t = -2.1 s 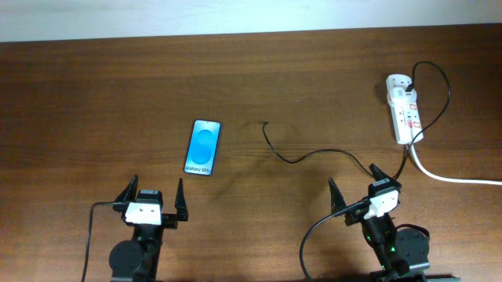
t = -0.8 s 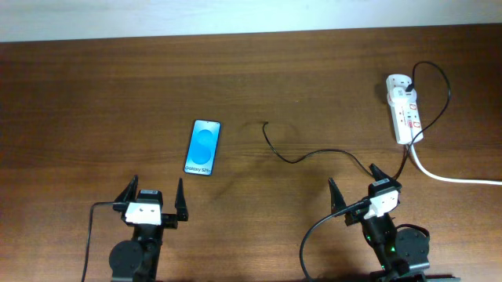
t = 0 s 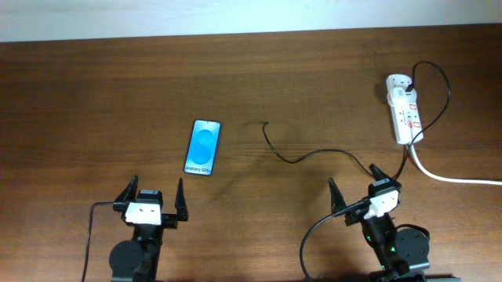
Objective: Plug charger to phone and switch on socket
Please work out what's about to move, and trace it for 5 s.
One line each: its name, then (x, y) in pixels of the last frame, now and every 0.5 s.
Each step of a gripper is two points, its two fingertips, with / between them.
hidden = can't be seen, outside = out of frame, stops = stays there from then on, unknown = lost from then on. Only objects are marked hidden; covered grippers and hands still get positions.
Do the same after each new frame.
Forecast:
blue-screen smartphone: (202, 147) (202, 147) (202, 147) (202, 147) (202, 147) (203, 148) (206, 143) (213, 130) (219, 116) (222, 108) (214, 111)
robot's left gripper: (138, 178)/(179, 180) (138, 178)/(179, 180) (128, 156)/(171, 157) (159, 103)/(198, 107) (187, 140)/(221, 141) (189, 140)/(222, 143) (192, 146)/(222, 149) (192, 146)/(218, 148) (215, 125)/(237, 106) (223, 106)/(227, 72) (195, 130)/(211, 104)

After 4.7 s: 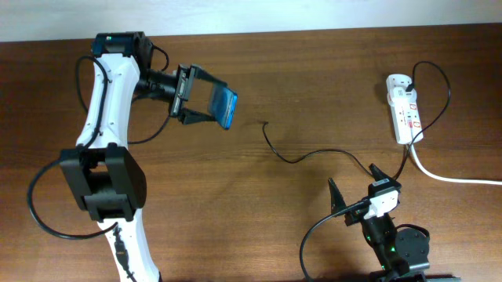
blue-screen smartphone: (223, 106) (208, 115) (209, 120) (224, 122) (237, 125) (261, 119) (274, 92) (264, 58) (267, 47) (266, 44) (258, 45)
robot's left gripper: (217, 116)/(225, 84) (192, 130)/(208, 104) (193, 130)/(206, 104) (208, 132)/(220, 105) (233, 138)/(247, 112) (234, 137)/(248, 111) (266, 77)/(276, 47) (261, 60)/(267, 39) (258, 47)/(260, 40) (262, 46)/(263, 41) (265, 42)/(265, 40)
robot's right gripper: (331, 179)/(369, 165) (319, 178)/(351, 156) (299, 113)/(319, 120) (265, 112)/(285, 122) (239, 123)/(251, 127) (245, 124)/(246, 125) (295, 68)/(295, 68) (272, 56)/(272, 56) (272, 46)/(272, 46) (270, 46)/(270, 47) (267, 47)/(266, 49)

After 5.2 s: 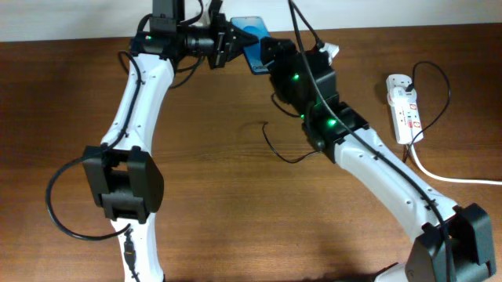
blue-screen smartphone: (253, 45) (243, 57) (240, 51) (212, 37) (203, 31) (204, 32) (209, 34) (219, 35) (233, 34) (247, 36) (243, 33)
black charger cable: (364, 167) (364, 167) (364, 167) (364, 167) (364, 167) (364, 167) (364, 166) (358, 164) (344, 160) (339, 158) (338, 157)
robot's left gripper: (257, 41)/(258, 40) (249, 54)/(250, 53) (250, 53)/(250, 53) (244, 35)/(244, 34) (202, 27)/(202, 27) (206, 29)/(206, 28) (208, 29)/(208, 28) (220, 27)/(220, 27) (236, 29)/(236, 28) (249, 31)/(249, 30) (237, 23)/(237, 23)
robot's right gripper: (266, 40)/(275, 63) (315, 103)/(349, 120) (314, 103)/(349, 119) (303, 96)/(330, 109) (268, 116)/(278, 126) (258, 120)/(264, 127) (261, 122)/(264, 125) (310, 96)/(310, 96) (250, 104)/(251, 104) (247, 97)/(247, 97) (246, 93)/(246, 93)

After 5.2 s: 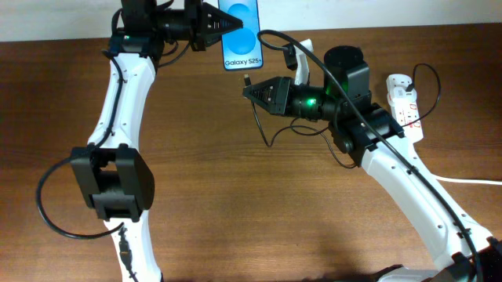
blue-screen smartphone: (240, 31) (244, 33) (245, 33) (243, 29) (242, 26) (250, 30) (255, 73) (242, 127) (236, 135) stops
black charger cable: (337, 157) (336, 156) (336, 156) (335, 155) (334, 155) (337, 158) (343, 164) (346, 166) stops
robot's left gripper: (241, 25)/(241, 24) (245, 26)/(245, 25) (245, 26)/(245, 25) (240, 21)/(240, 20) (242, 20)/(242, 20) (244, 17)/(244, 17) (260, 59)/(260, 58) (241, 124)/(241, 124) (218, 137)/(233, 133) (116, 77)/(153, 65) (114, 77)/(150, 65)
robot's right gripper: (246, 92)/(246, 92) (250, 87)/(250, 87) (248, 87)/(248, 87) (242, 80)/(242, 80) (249, 77)/(249, 77) (253, 70)/(253, 70) (303, 72)/(310, 84) (296, 116)/(315, 124) (298, 117)/(316, 125) (312, 114)/(336, 120) (367, 119)/(403, 132)

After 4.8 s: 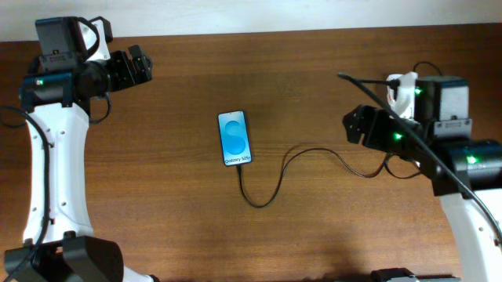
robot's right gripper: (345, 119)/(379, 128) (456, 111)/(496, 142) (477, 92)/outside (421, 98)/(448, 117) (414, 104)/(441, 122) (411, 107)/(439, 124) (481, 62)/outside (391, 61)/(433, 69) (391, 61)/(433, 69) (362, 76)/(414, 59) (343, 174)/(384, 162)

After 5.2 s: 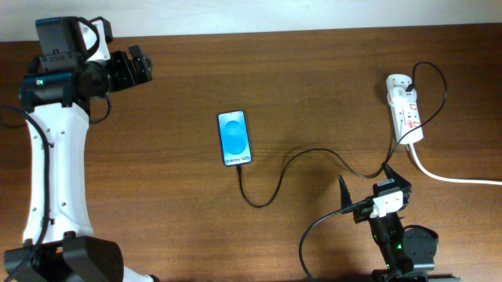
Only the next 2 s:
robot's left gripper: (113, 78)/(150, 65) (111, 85)/(149, 72) (125, 154)/(171, 160) (130, 177)/(173, 180) (130, 177)/(173, 180)

